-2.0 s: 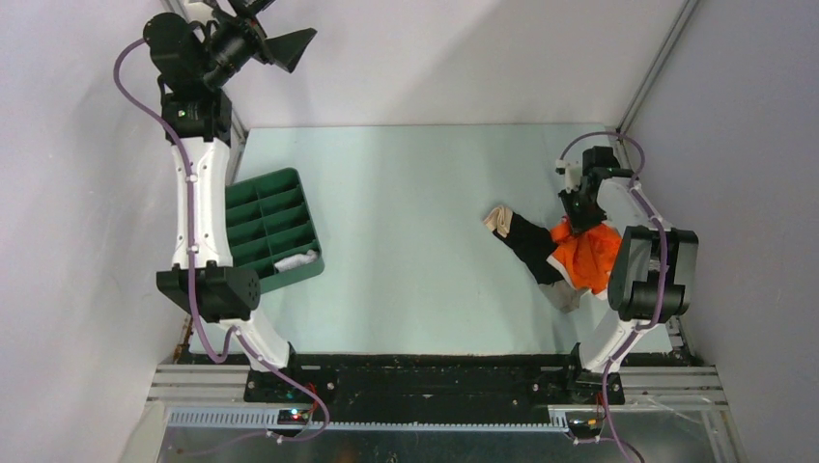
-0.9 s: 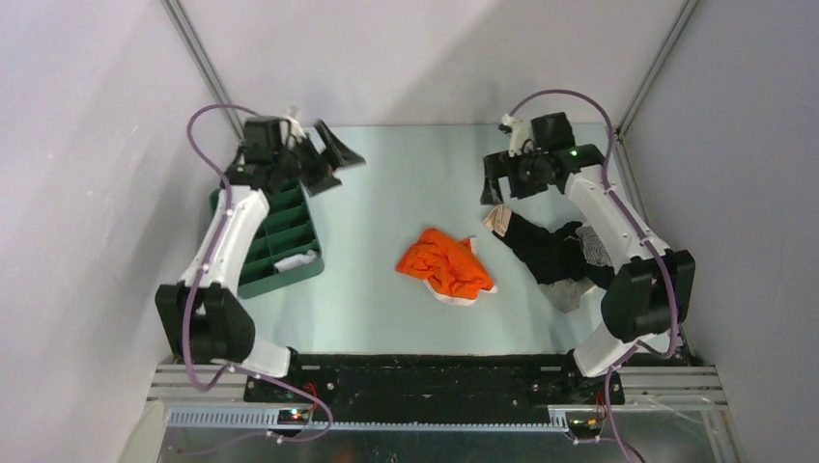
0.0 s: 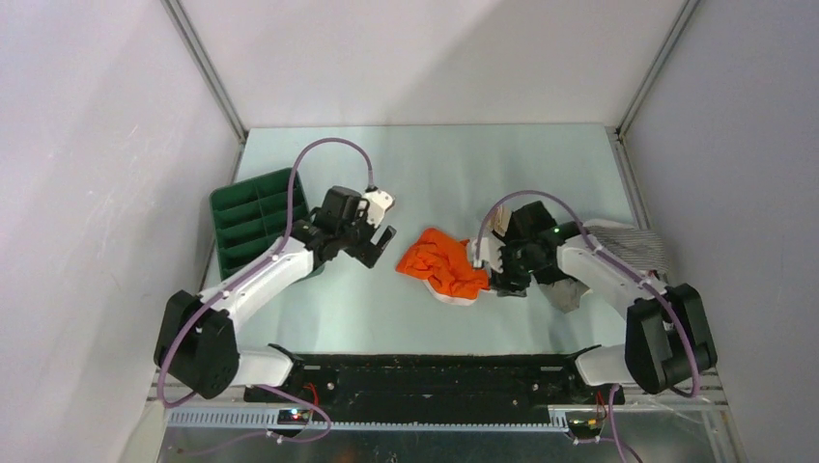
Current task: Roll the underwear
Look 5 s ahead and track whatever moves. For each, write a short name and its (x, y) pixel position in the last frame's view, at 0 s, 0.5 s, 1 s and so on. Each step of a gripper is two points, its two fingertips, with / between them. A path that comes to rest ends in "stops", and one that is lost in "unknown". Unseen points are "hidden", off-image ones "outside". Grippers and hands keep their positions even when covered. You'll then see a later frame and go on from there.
orange underwear with white trim: (447, 266) (447, 266) (447, 266) (447, 266) (447, 266) (416, 242) (393, 227) (433, 276) stops
robot's left gripper: (354, 232)/(380, 253) (376, 248)/(394, 266) (346, 200)/(371, 201) (331, 205)/(358, 201) (331, 206)/(358, 202) (316, 189)/(344, 185) (312, 176)/(341, 176) (353, 201)/(375, 204) (386, 208)/(394, 221) (398, 217)/(403, 228) (403, 227)/(406, 241)
robot's right gripper: (498, 294)/(496, 274) (483, 289)/(479, 266) (425, 262)/(424, 245) (398, 275)/(396, 258) (404, 275)/(403, 269) (387, 246)/(387, 246) (452, 179)/(452, 179) (510, 245)/(518, 242) (509, 234)/(521, 232) stops

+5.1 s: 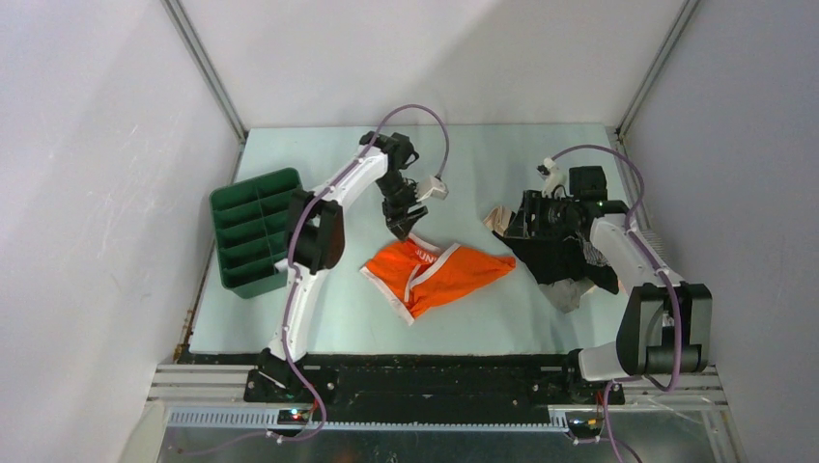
orange underwear with white trim: (433, 276) (433, 276) (433, 276) (427, 275) (409, 270) (407, 269) (407, 269) (410, 268) (420, 265) stops
robot's left gripper: (403, 226)/(405, 241) (403, 225)/(403, 244) (413, 233)/(412, 236) (390, 233)/(390, 233) (373, 235)/(373, 235) (374, 238)/(374, 238) (376, 236)/(376, 236) (372, 239)/(372, 239) stops
robot's right gripper: (505, 234)/(519, 235) (503, 233)/(517, 235) (502, 237)/(516, 240) (501, 240)/(517, 244) (489, 236)/(505, 239) (436, 219)/(452, 215) (413, 238)/(431, 231) (436, 223)/(437, 222) (497, 269)/(511, 266) (474, 210)/(484, 209) (465, 213)/(473, 212)

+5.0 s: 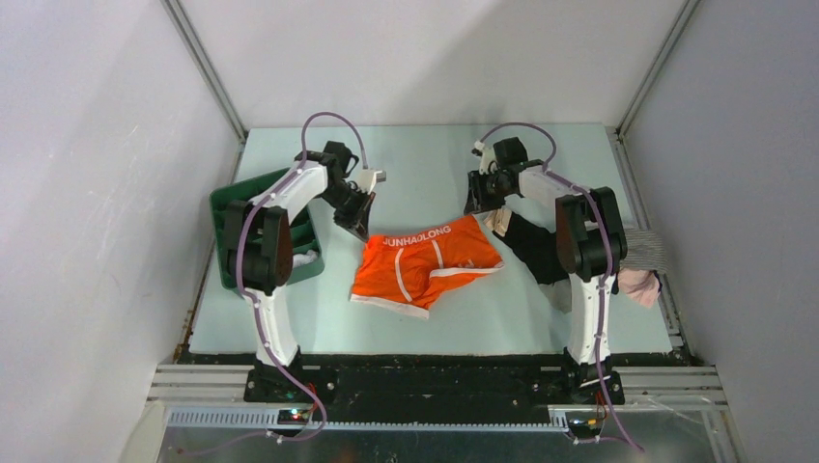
orange underwear with white trim: (420, 265) (420, 266) (428, 232) (430, 237) (427, 277) (423, 275) (423, 266) stops
robot's left gripper: (367, 240)/(367, 240) (367, 238)/(367, 238) (362, 225)/(362, 225) (352, 240)/(352, 240) (352, 277)/(352, 277) (359, 246)/(359, 246) (349, 232)/(361, 233) (360, 232)/(364, 232) (363, 233)/(363, 233) stops
robot's right gripper: (465, 213)/(473, 212) (467, 217)/(469, 217) (479, 177)/(479, 177) (492, 210)/(492, 210) (487, 243)/(487, 243) (469, 220)/(469, 220) (464, 185)/(476, 184) (451, 214)/(462, 210) (380, 242)/(383, 235) (350, 294)/(349, 288) (350, 299)/(349, 291)

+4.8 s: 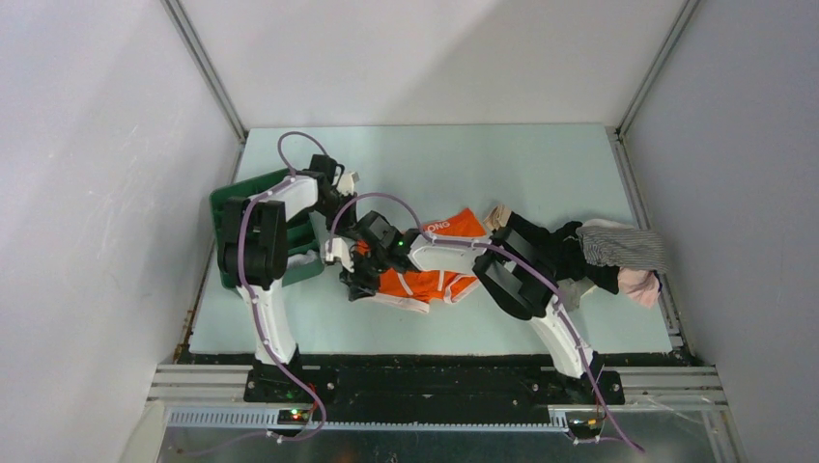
robot's left gripper: (360, 238)/(360, 238) (360, 238)/(360, 238) (350, 225)/(350, 225) (381, 204)/(381, 204) (404, 197)/(404, 197) (426, 204)/(426, 204) (438, 205)/(438, 205) (444, 212)/(444, 212) (446, 200)/(458, 202) (394, 233)/(413, 235) (414, 225)/(414, 225)
robot's right gripper: (349, 299)/(349, 292) (350, 296)/(350, 296) (332, 287)/(332, 287) (367, 260)/(367, 260) (419, 251)/(419, 251) (446, 255)/(446, 255) (462, 260)/(462, 260) (462, 270)/(462, 270) (474, 267)/(482, 267) (473, 259)/(481, 259) (473, 263)/(477, 263)

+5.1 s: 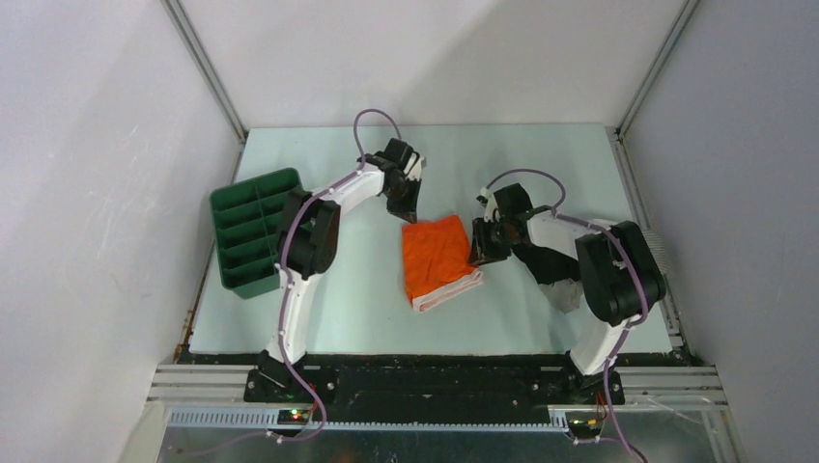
orange underwear with white trim: (439, 262) (439, 262) (439, 262) (437, 256) (427, 244) (424, 240) stops
robot's left gripper: (416, 222)/(416, 222) (407, 180)/(426, 184) (388, 260)/(407, 260) (412, 299)/(415, 299) (383, 254)/(383, 255) (356, 224)/(372, 231) (375, 246)/(380, 247) (372, 226)/(379, 228) (359, 223)/(371, 228) (370, 193)/(387, 205) (365, 233)/(381, 244)
robot's right gripper: (469, 264)/(477, 263) (463, 241)/(480, 238) (457, 224)/(468, 223) (458, 224)/(464, 224) (464, 232)/(482, 231) (456, 217)/(468, 215) (459, 226)/(462, 225) (464, 241)/(467, 240) (462, 245)/(469, 241) (474, 254)/(473, 239) (464, 270)/(461, 260)

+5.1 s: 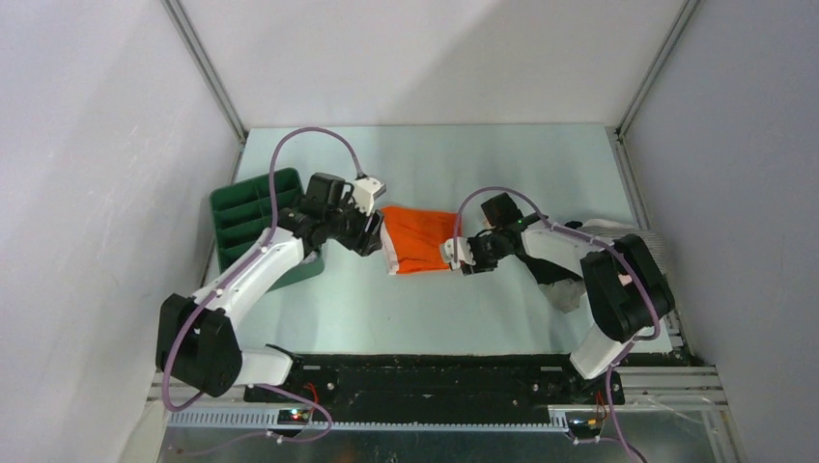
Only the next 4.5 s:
orange underwear with white trim: (420, 239) (420, 240) (421, 240) (430, 246) stops
robot's left gripper: (365, 234)/(381, 245) (365, 238)/(380, 249) (367, 250)/(379, 266) (389, 276)/(384, 296) (395, 276)/(386, 293) (399, 268)/(390, 284) (398, 274)/(392, 281) (401, 274)/(394, 281) (400, 279)/(394, 285) (399, 280)/(399, 280)
robot's right gripper: (464, 270)/(461, 261) (462, 265)/(459, 257) (462, 262)/(462, 262) (467, 278)/(467, 278) stops

